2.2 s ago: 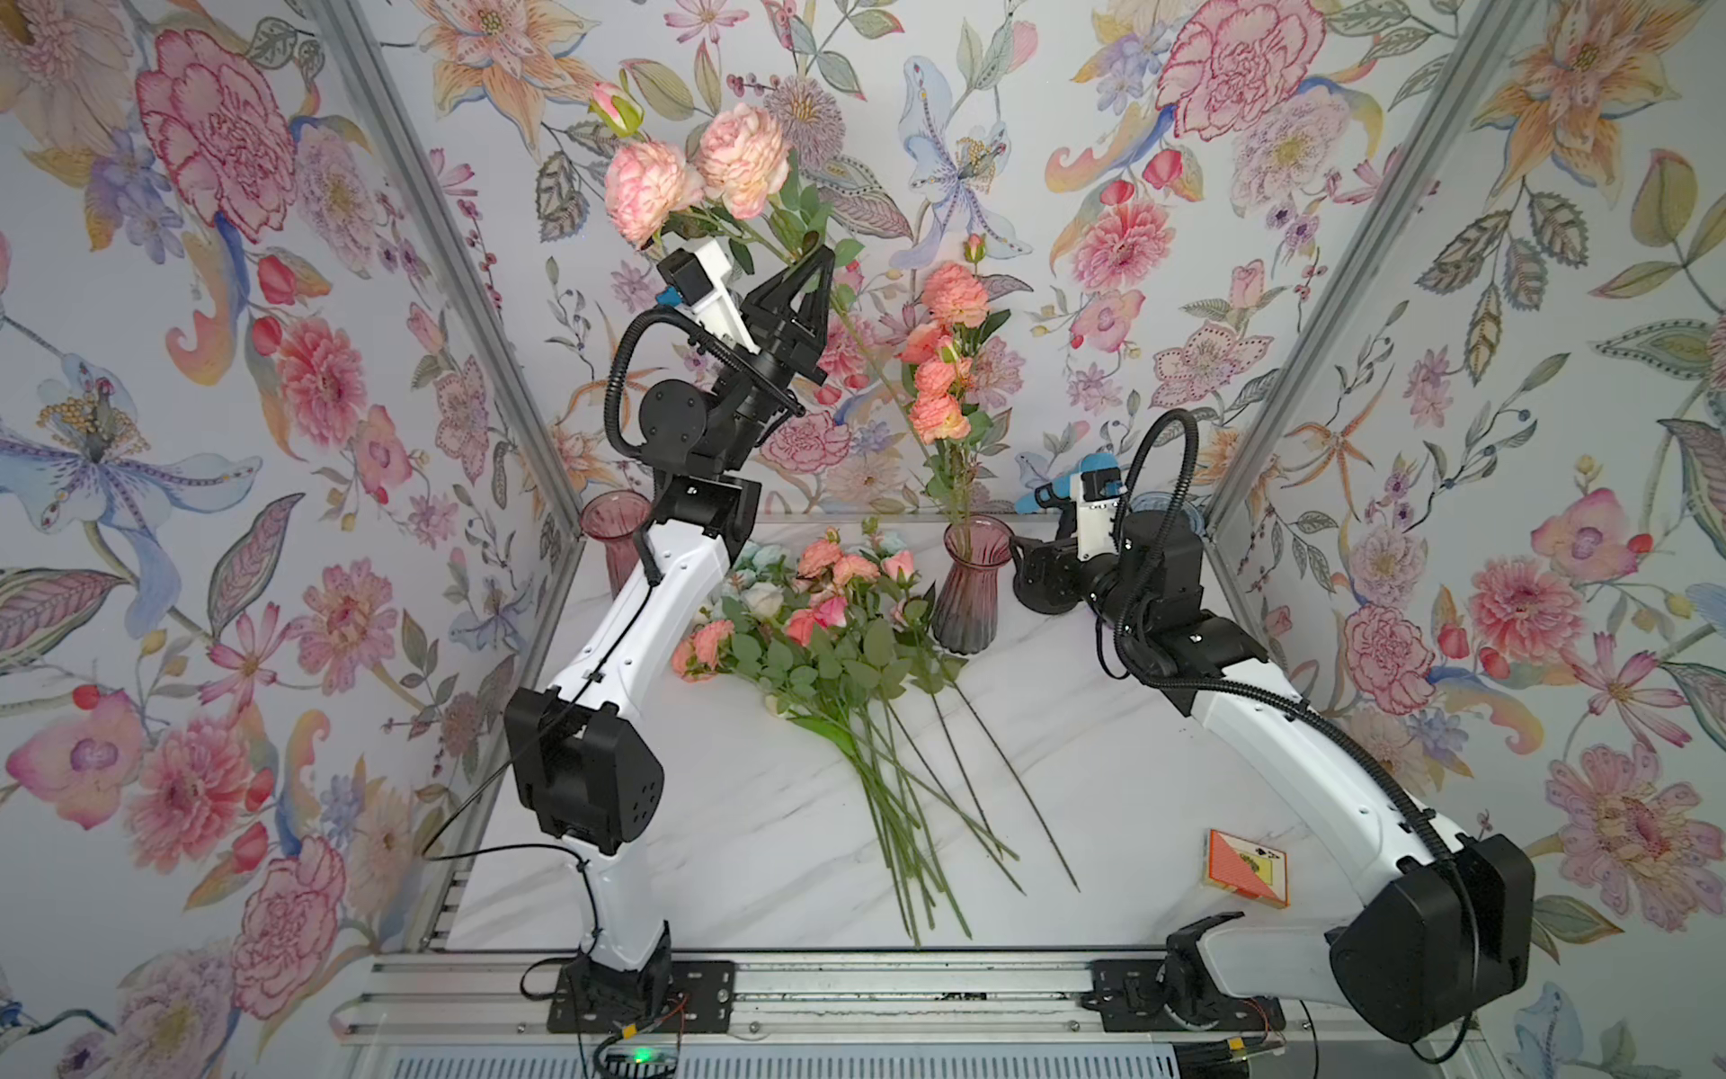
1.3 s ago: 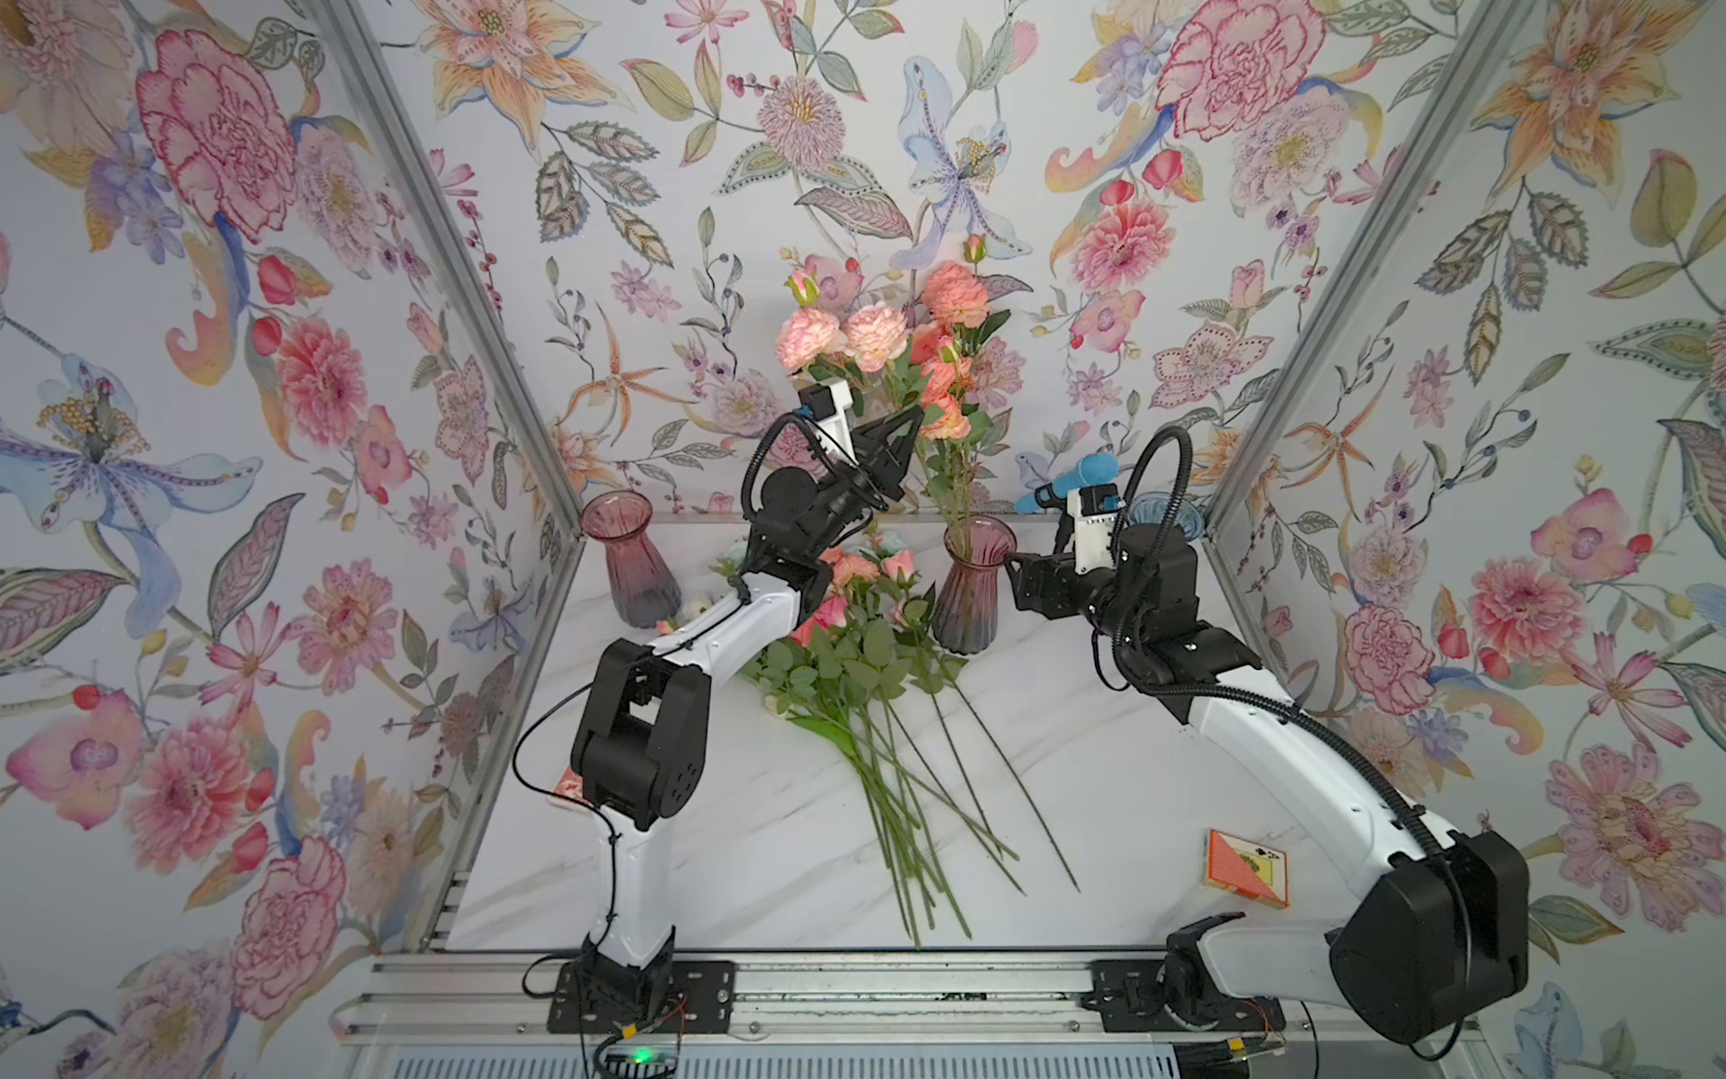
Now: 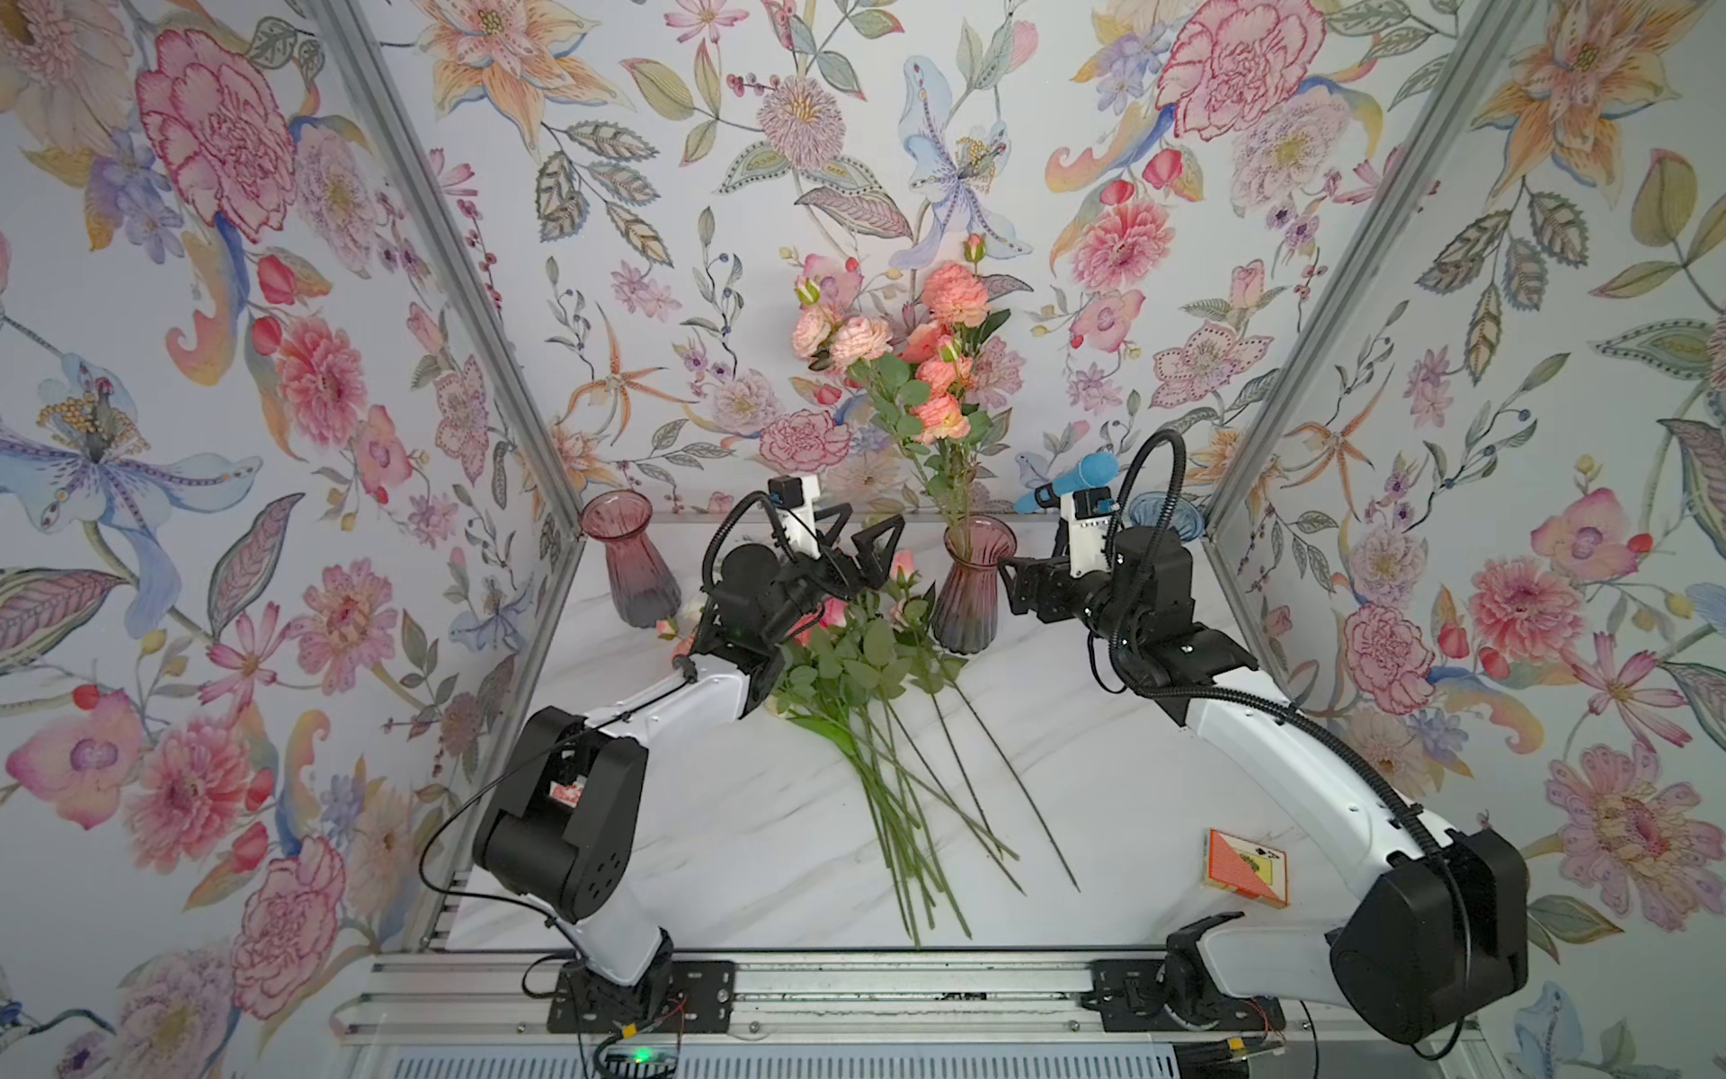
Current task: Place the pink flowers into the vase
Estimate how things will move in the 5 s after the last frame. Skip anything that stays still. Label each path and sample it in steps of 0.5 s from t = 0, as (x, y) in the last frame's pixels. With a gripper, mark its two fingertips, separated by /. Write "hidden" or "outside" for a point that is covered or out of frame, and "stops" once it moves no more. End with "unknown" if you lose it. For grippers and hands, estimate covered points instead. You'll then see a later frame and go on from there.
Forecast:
coral pink peony stem: (804, 704) (804, 704) (804, 704) (804, 704) (804, 703) (803, 696) (799, 679) (783, 616) (777, 588) (777, 583) (825, 469)
left gripper: (847, 507)/(901, 521) (805, 564)/(851, 580) (764, 619)/(801, 639) (732, 666)/(762, 686) (741, 672)/(769, 686) (749, 659)/(765, 673) (752, 645)/(760, 653) (750, 585)/(759, 591) (753, 558)/(761, 564) stops
right gripper: (998, 561)/(1011, 602) (973, 575)/(978, 622) (946, 587)/(943, 640) (924, 596)/(914, 655) (922, 596)/(912, 655) (916, 604)/(907, 660) (898, 620)/(894, 667) (836, 636)/(841, 672) (810, 628)/(819, 655) (806, 604)/(817, 623) (852, 523)/(863, 534)

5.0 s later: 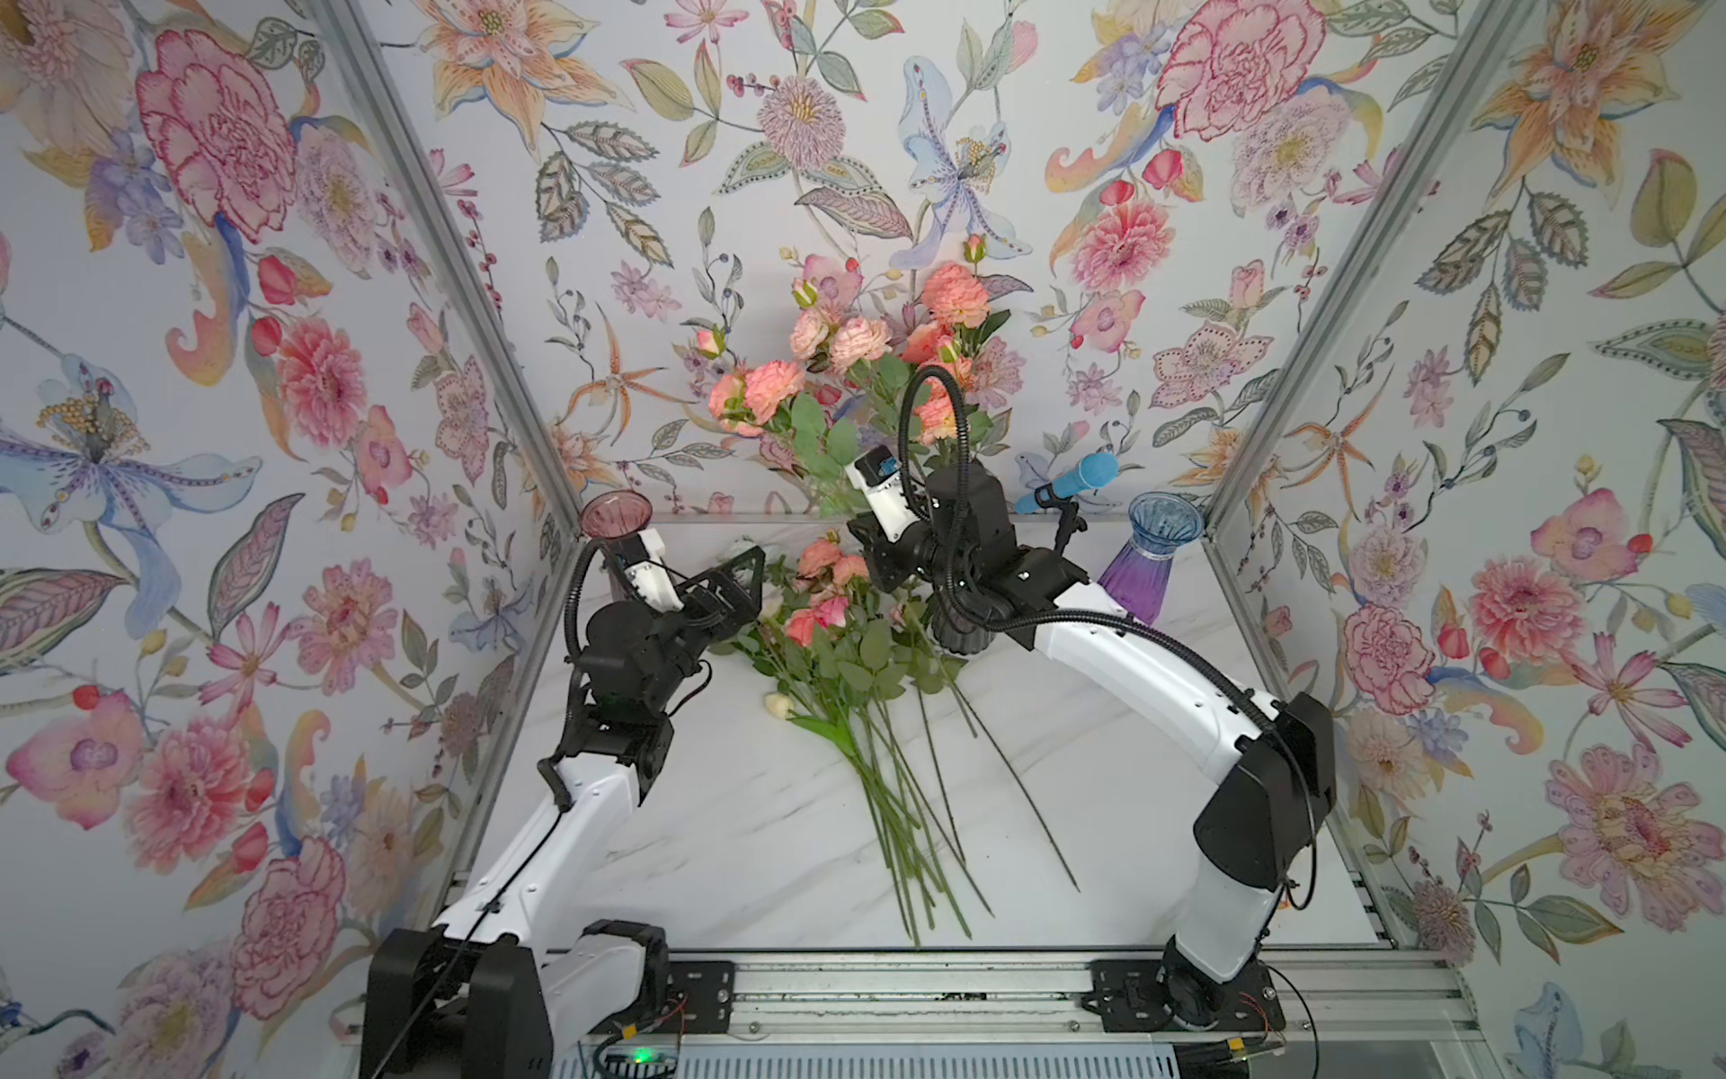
coral pink peony stem: (825, 469) (1176, 285) (1326, 207) (1329, 182) (1263, 243) (1168, 354) stops
left gripper: (758, 548)/(763, 564) (790, 548)/(795, 566) (825, 548)/(837, 557) (848, 552)/(865, 555) (859, 556)/(875, 558) (865, 556)/(881, 559) (863, 561)/(876, 566) stops
right gripper: (852, 523)/(863, 534) (1137, 377)/(1148, 385) (1262, 299)/(1272, 307) (1270, 270)/(1281, 278) (1223, 332)/(1235, 338) (1151, 436)/(1166, 439) (1149, 429)/(1176, 432) (1079, 475)/(1084, 518) (1037, 560)/(1047, 587) (996, 644)/(1009, 657) (956, 709)/(971, 710)

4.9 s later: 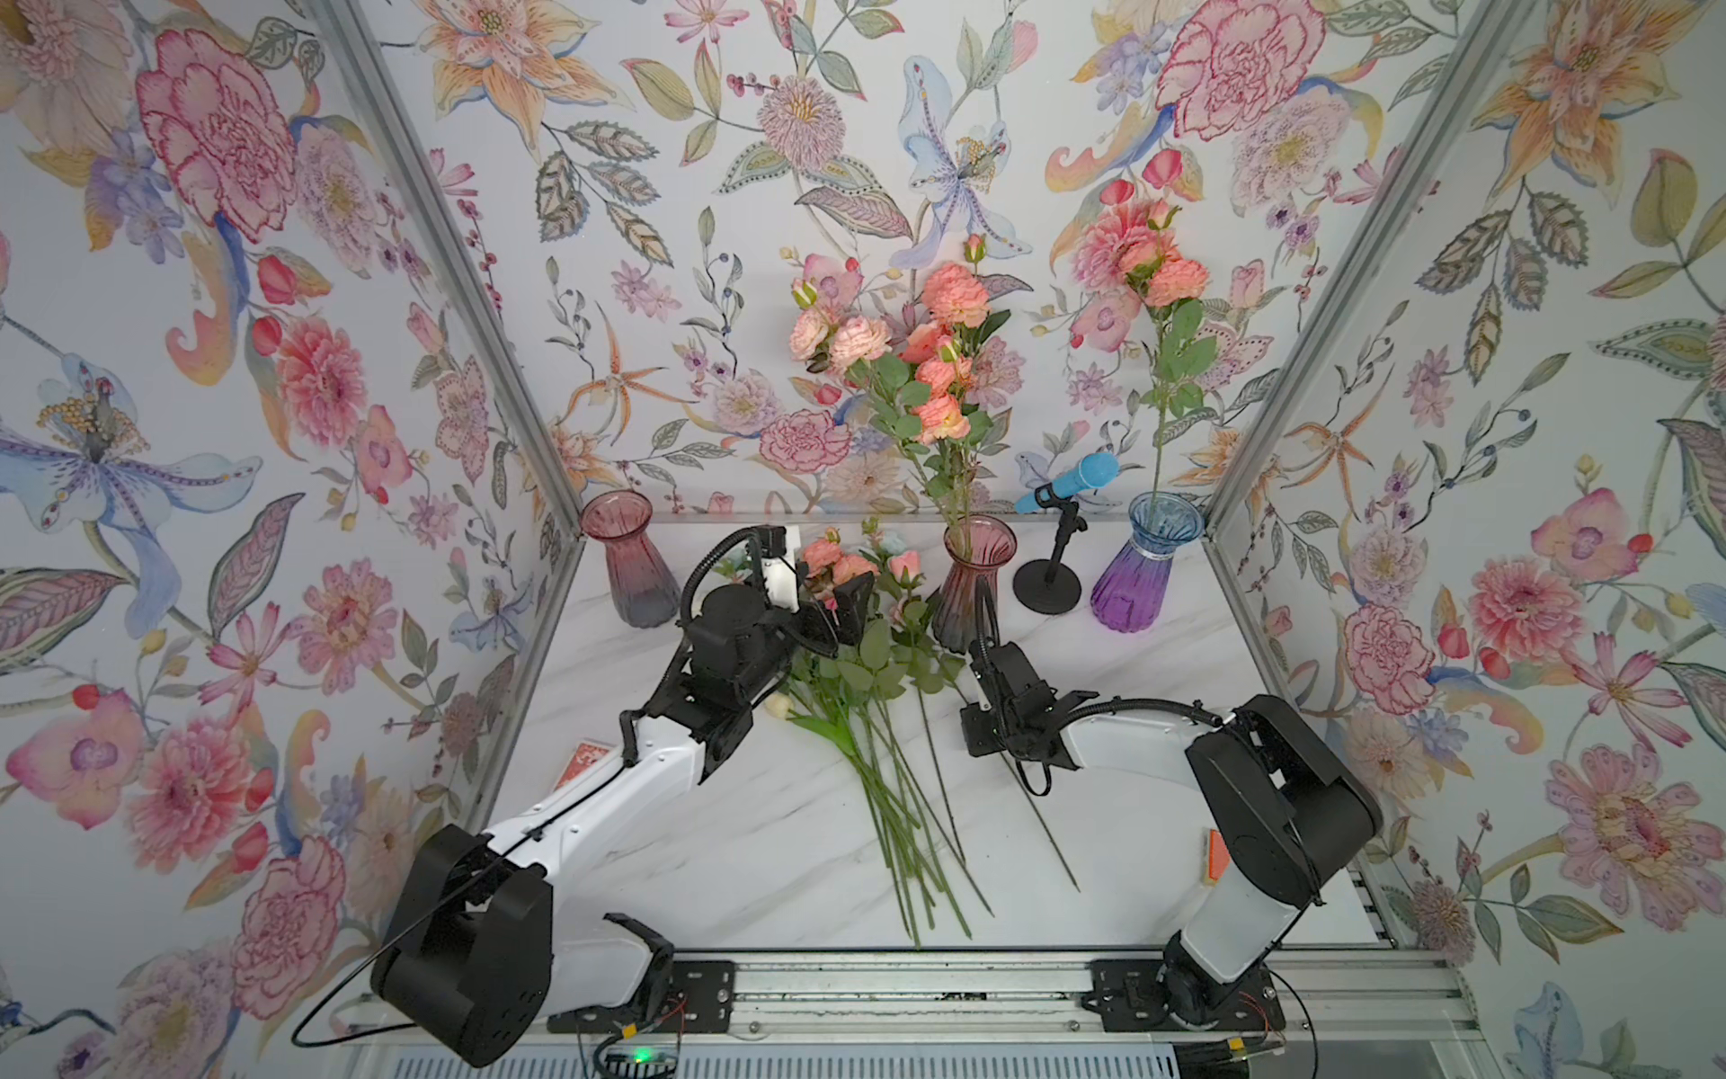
small pink rose: (941, 674) (933, 664) (910, 636) (896, 620) (880, 617) (863, 618) (854, 603) (839, 584) (835, 575) (849, 552) (981, 459)
left gripper: (863, 572)/(876, 577) (859, 575)/(872, 581) (850, 575)/(864, 584) (849, 565)/(862, 576) (852, 561)/(866, 574) (853, 562)/(866, 572) (850, 561)/(859, 569) (841, 554)/(850, 562) (840, 549)/(848, 557) (826, 543)/(854, 552) (806, 538)/(866, 549)
right gripper: (963, 712)/(979, 712) (928, 687)/(938, 691) (902, 655)/(912, 662) (902, 646)/(912, 655) (894, 642)/(905, 651) (885, 649)/(895, 658) (883, 642)/(896, 659) (873, 627)/(892, 656) (857, 612)/(876, 636) (865, 586)/(879, 600) (976, 504)/(987, 513)

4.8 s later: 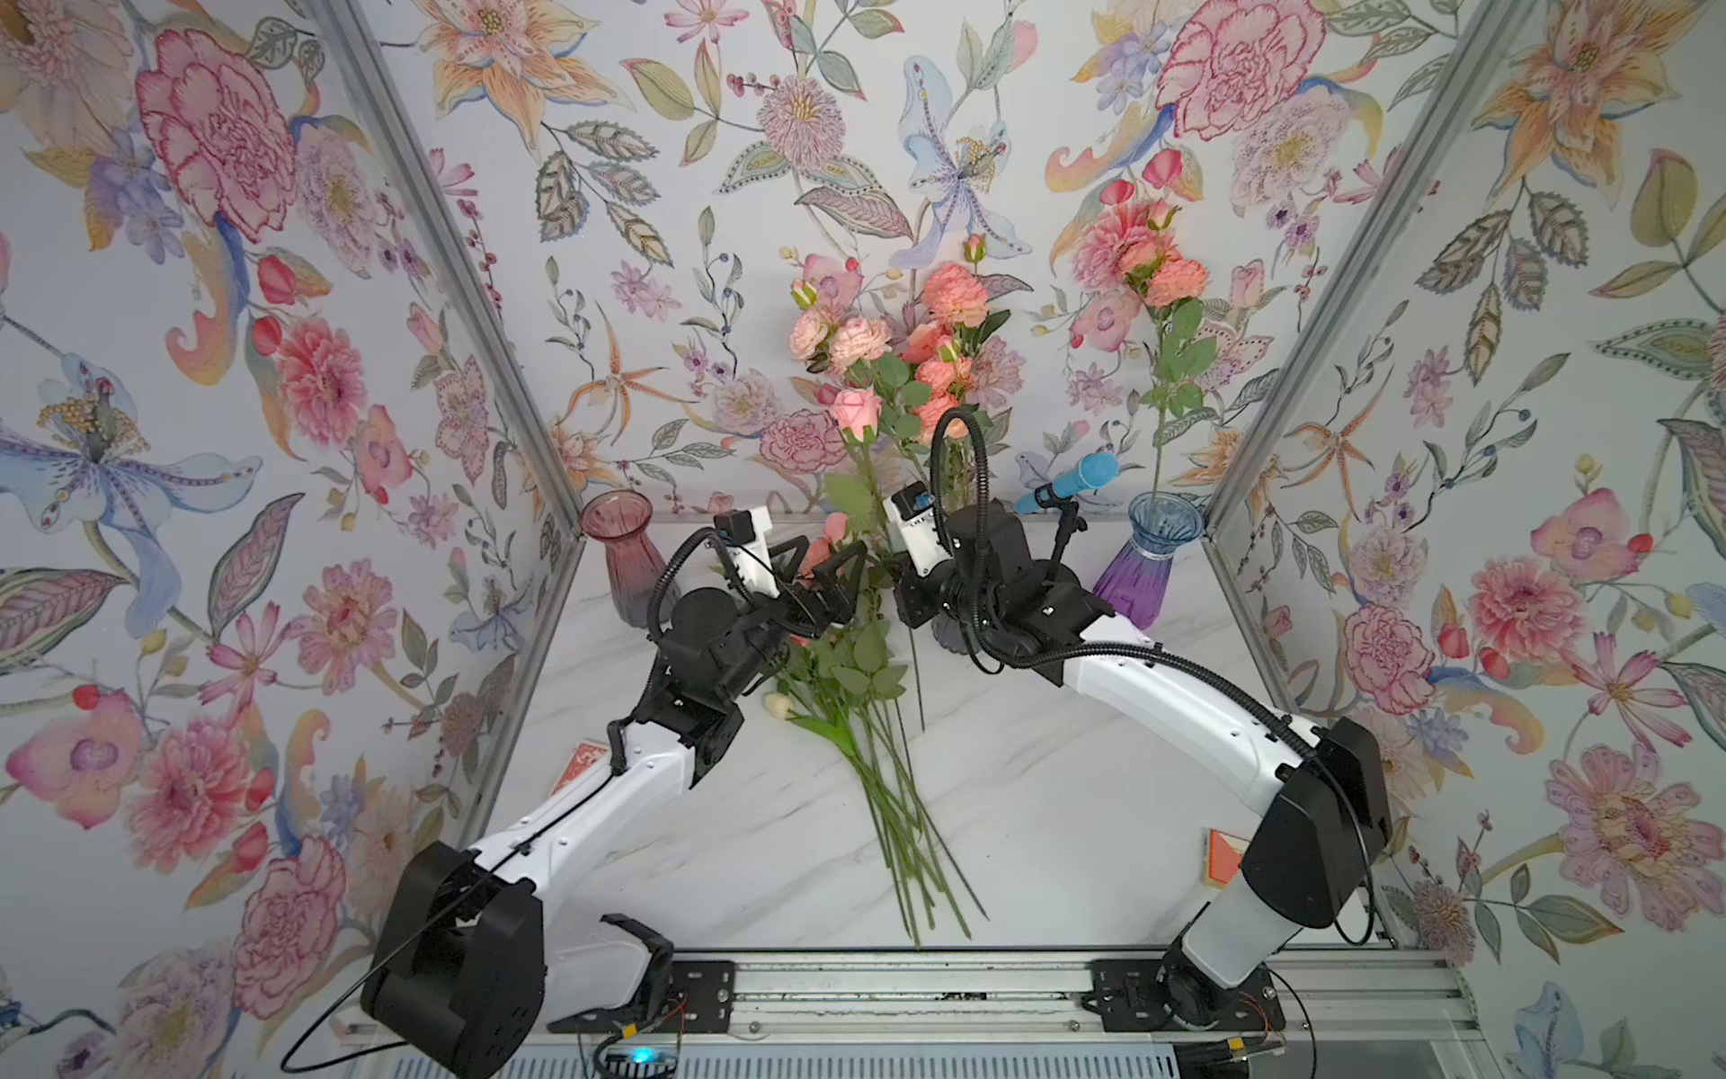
small pink rose: (874, 523) (1142, 363) (1319, 263) (1242, 338) (1201, 407) (1208, 427) stops
right gripper: (885, 558)/(895, 566) (1114, 424)/(1125, 432) (1266, 339)/(1276, 347) (1202, 405)/(1213, 411) (1172, 457)/(1185, 462) (1120, 458)/(1127, 491) (998, 595)/(1015, 635) (930, 678)/(950, 713) (897, 715)/(913, 741) (895, 717)/(909, 736) (900, 709)/(913, 723)

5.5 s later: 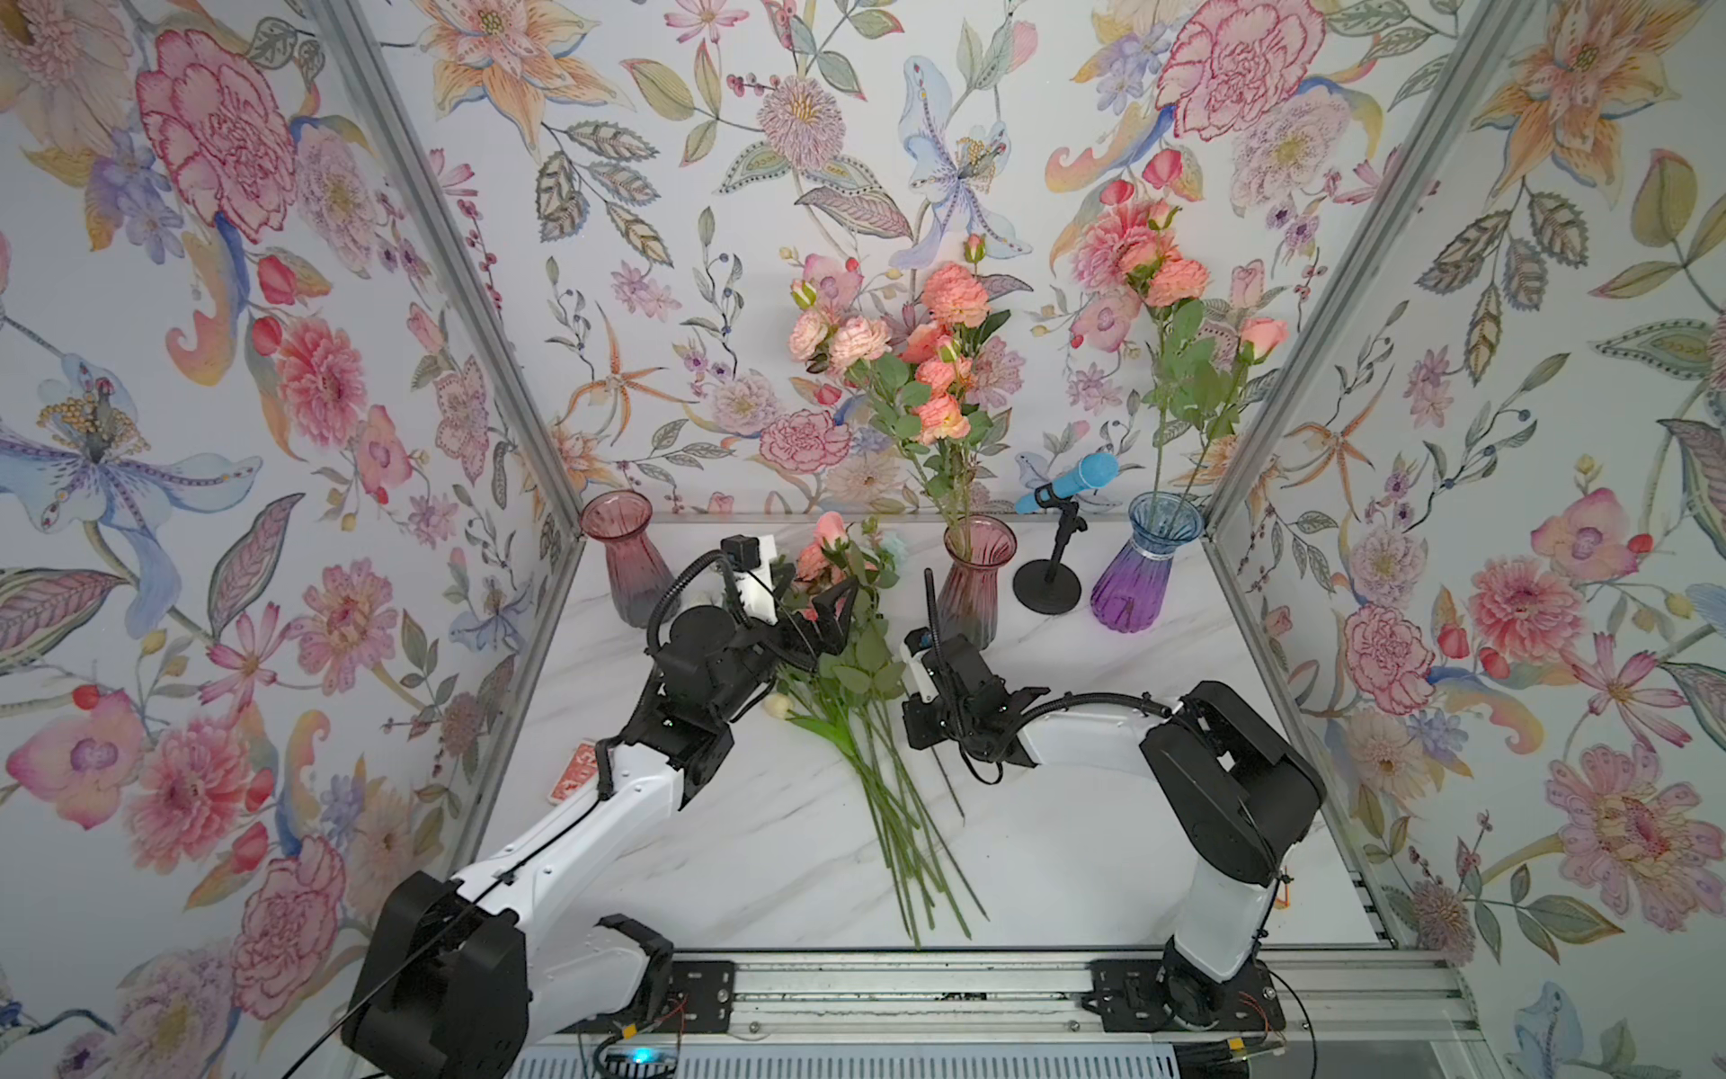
light pink rose: (879, 637) (866, 548) (841, 556) (837, 561) (835, 552) (820, 542) (813, 536) (873, 502) (1122, 380) (1243, 333) (1292, 321)
left gripper: (796, 564)/(855, 583) (809, 572)/(868, 585) (814, 547)/(860, 552) (839, 537)/(852, 545) (837, 534)/(845, 542) (825, 527)/(835, 533) (821, 524)/(831, 531) (797, 525)/(843, 539) (787, 531)/(852, 548) stops
right gripper: (906, 701)/(917, 709) (903, 634)/(914, 642) (892, 648)/(903, 657) (883, 657)/(898, 674) (862, 648)/(885, 678) (838, 589)/(864, 628) (831, 575)/(851, 604) (876, 548)/(888, 561) (1082, 442)/(1092, 450) (1176, 410)/(1187, 418) (1214, 405)/(1225, 413)

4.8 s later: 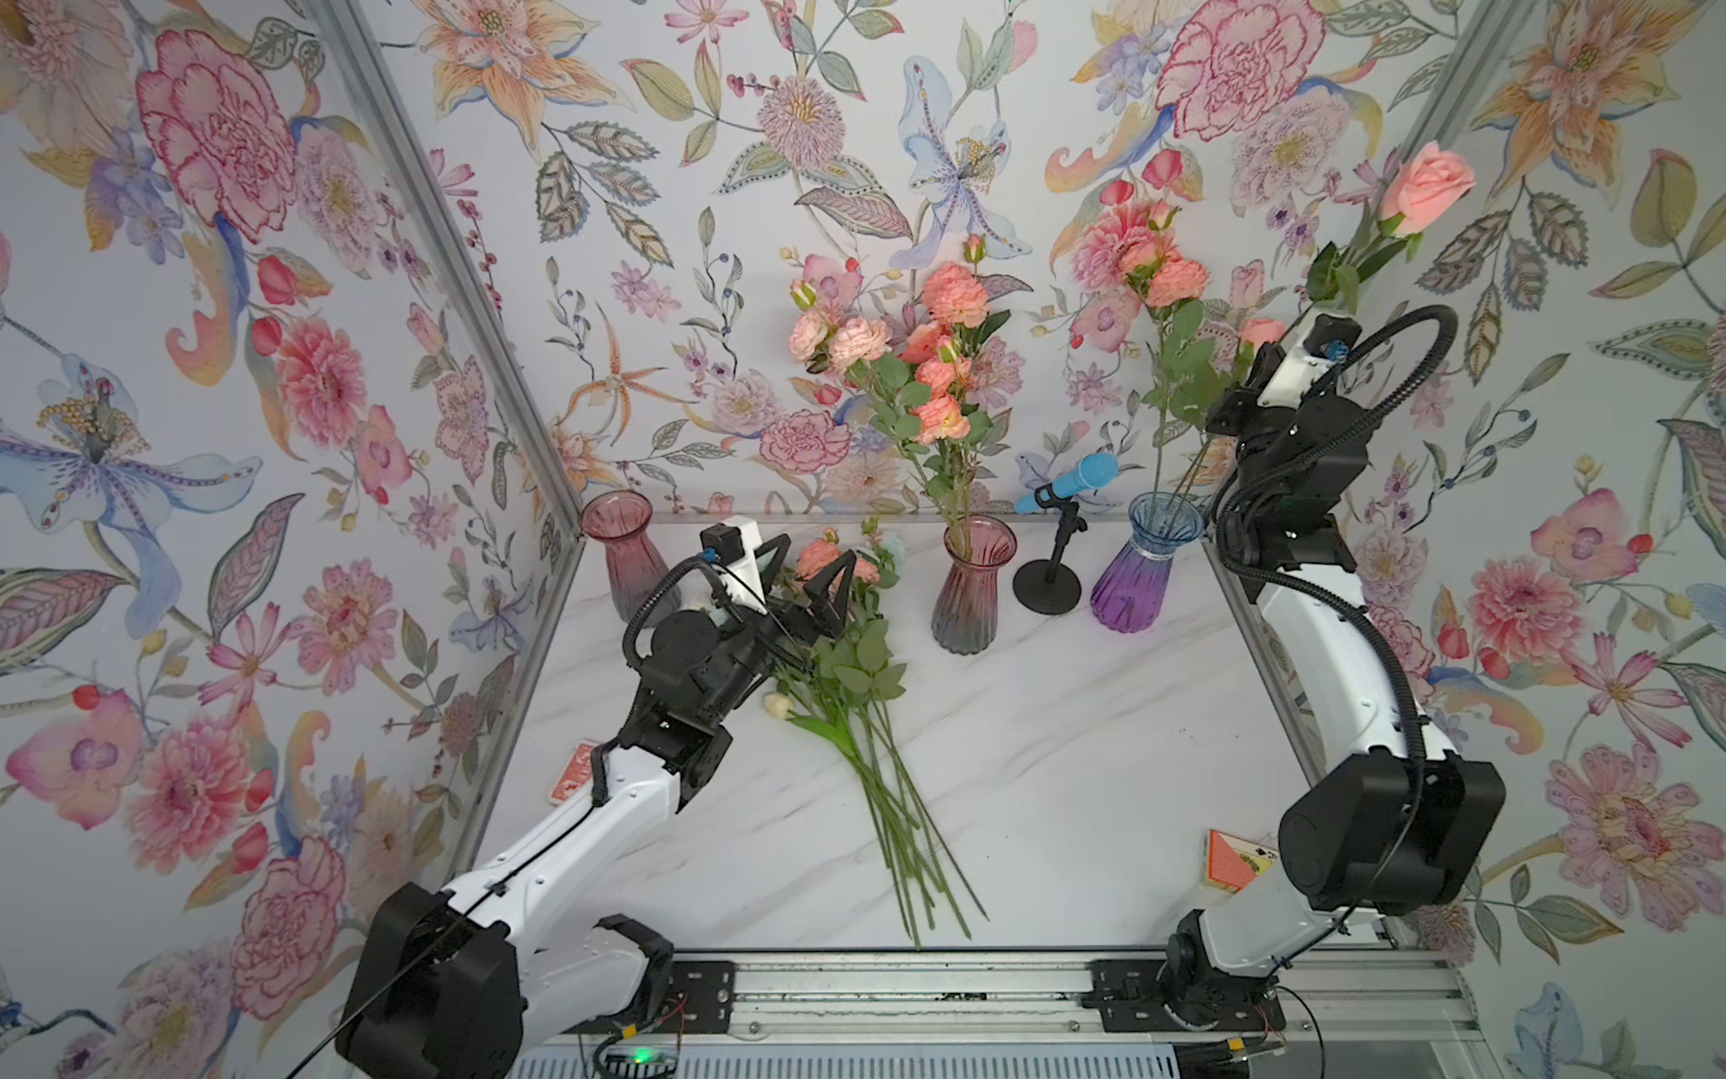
light pink rose: (1316, 305) (1242, 387) (1230, 440) (1256, 445) stops
peach flower stem: (871, 685) (871, 685) (871, 685) (871, 685) (871, 685) (873, 684) (878, 674) (890, 661) stops
deep pink rose: (868, 718) (868, 718) (868, 718) (868, 718) (868, 718) (872, 716) (884, 707) (907, 691) (912, 688) stops
left gripper: (787, 537)/(852, 553) (785, 537)/(852, 553) (785, 537)/(852, 553) (777, 542)/(844, 556) (770, 553)/(835, 565) (767, 562)/(832, 571) stops
right gripper: (1233, 391)/(1243, 399) (1194, 426)/(1206, 434) (1160, 428)/(1159, 462) (1025, 507)/(1032, 553) (905, 656)/(926, 689) (881, 727)/(898, 748) (892, 718)/(903, 732) (917, 691)/(928, 704) (922, 681)/(935, 699) stops

